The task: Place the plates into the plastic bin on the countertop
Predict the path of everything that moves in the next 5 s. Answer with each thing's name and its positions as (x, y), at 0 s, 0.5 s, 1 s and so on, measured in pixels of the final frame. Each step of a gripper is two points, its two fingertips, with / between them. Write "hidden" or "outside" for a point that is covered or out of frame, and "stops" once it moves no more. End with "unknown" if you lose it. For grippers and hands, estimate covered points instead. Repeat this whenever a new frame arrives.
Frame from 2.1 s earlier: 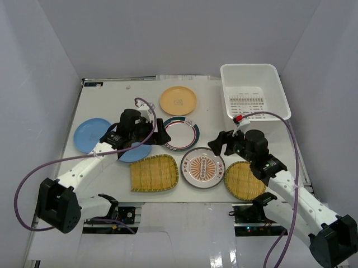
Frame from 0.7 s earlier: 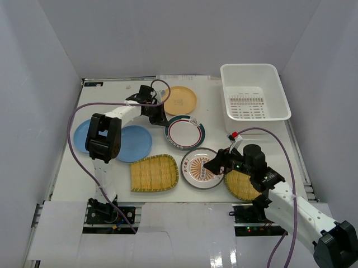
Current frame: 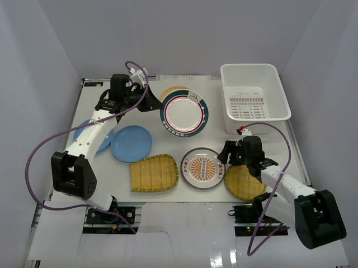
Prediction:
green-rimmed white plate: (184, 113) (189, 103) (194, 96) (206, 95) (222, 93) (238, 91) (245, 99) (246, 109) stops
orange sunburst patterned plate: (202, 168) (197, 157) (212, 119) (239, 94) (245, 103) (245, 106) (245, 109) hidden hidden hidden hidden
scoop-shaped bamboo plate: (154, 174) (152, 174) (150, 174) (150, 174) (150, 174) (150, 174) (150, 174) (150, 174) (155, 174) (181, 145) (234, 106)
robot's left gripper: (164, 106)/(164, 106) (167, 98)/(167, 98) (166, 89)/(166, 89) (187, 91)/(187, 91) (201, 87)/(201, 87) (216, 86)/(216, 86) (227, 94)/(228, 94) (208, 82)/(223, 81) (132, 127)/(148, 121) (114, 158)/(126, 146) (118, 164)/(127, 151)
robot's right gripper: (218, 156)/(229, 157) (212, 158)/(212, 158) (224, 112)/(224, 112) (269, 90)/(269, 90) (262, 103)/(262, 103) (258, 96)/(272, 103) (277, 86)/(289, 91) (198, 144)/(207, 140) (168, 167)/(175, 165) (199, 143)/(199, 143) (270, 91)/(270, 92)

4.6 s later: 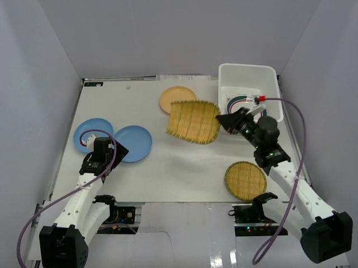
scoop-shaped bamboo plate: (194, 122) (247, 101) stops
blue plate: (131, 143) (132, 143) (170, 115) (221, 85) (248, 104) stops
round bamboo plate: (246, 181) (246, 181) (246, 181) (246, 181) (246, 181) (246, 181) (246, 181) (228, 174) (208, 167) (153, 99) (155, 96)
robot's left gripper: (114, 163)/(125, 150) (121, 159)/(127, 151) (135, 148)/(135, 148) (201, 89)/(201, 89) (224, 93)/(236, 90) (202, 114)/(213, 114) (209, 178)/(220, 182) (231, 176)/(232, 176) (192, 160)/(192, 160) (129, 105)/(129, 105) (137, 103)/(137, 103)
robot's right gripper: (218, 116)/(218, 116) (267, 101)/(268, 102) (263, 94)/(275, 104) (257, 94)/(257, 94) (247, 108)/(248, 107) (242, 113)/(244, 112) (235, 125)/(238, 124) (233, 133)/(237, 132) (231, 129)/(235, 128) (171, 146)/(178, 143) (108, 133)/(120, 131)

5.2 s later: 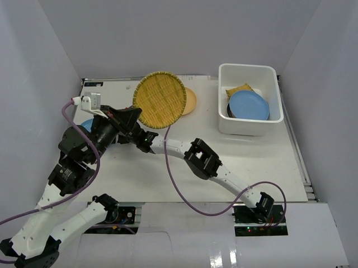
blue plate: (93, 135) (93, 135) (119, 147) (170, 132) (222, 116) (249, 108) stops
round bamboo plate: (159, 100) (159, 107) (160, 106) (192, 100) (225, 95) (246, 94) (249, 101) (252, 106) stops
robot's left gripper: (140, 107)/(140, 107) (140, 114)/(140, 114) (140, 113)/(140, 113) (159, 100)/(159, 100) (204, 91)/(204, 91) (232, 90)/(235, 90) (182, 86)/(193, 80) (161, 114)/(167, 107) (159, 104)/(159, 104) (157, 107)/(164, 102) (166, 103)/(166, 103)
robot's right gripper: (108, 136)/(120, 135) (111, 136)/(114, 136) (137, 140)/(137, 140) (237, 77)/(237, 77) (265, 102)/(273, 108) (282, 82)/(292, 89) (264, 88)/(274, 92) (217, 111)/(225, 109) (196, 124)/(207, 121) (188, 129)/(200, 124) (182, 136)/(195, 130)

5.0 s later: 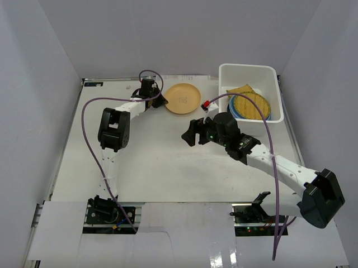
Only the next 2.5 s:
plain orange plate: (182, 98) (177, 114) (190, 117) (229, 104) (251, 101) (251, 103)
robot's left gripper: (166, 102)/(166, 102) (159, 117)/(159, 117) (155, 129)/(166, 126) (144, 130)/(158, 133) (145, 127)/(158, 132) (129, 109)/(141, 119)
robot's right gripper: (182, 135)/(195, 130) (189, 123)/(205, 119) (200, 113)/(202, 113) (265, 90)/(268, 93) (264, 77)/(278, 86) (258, 101)/(275, 101)

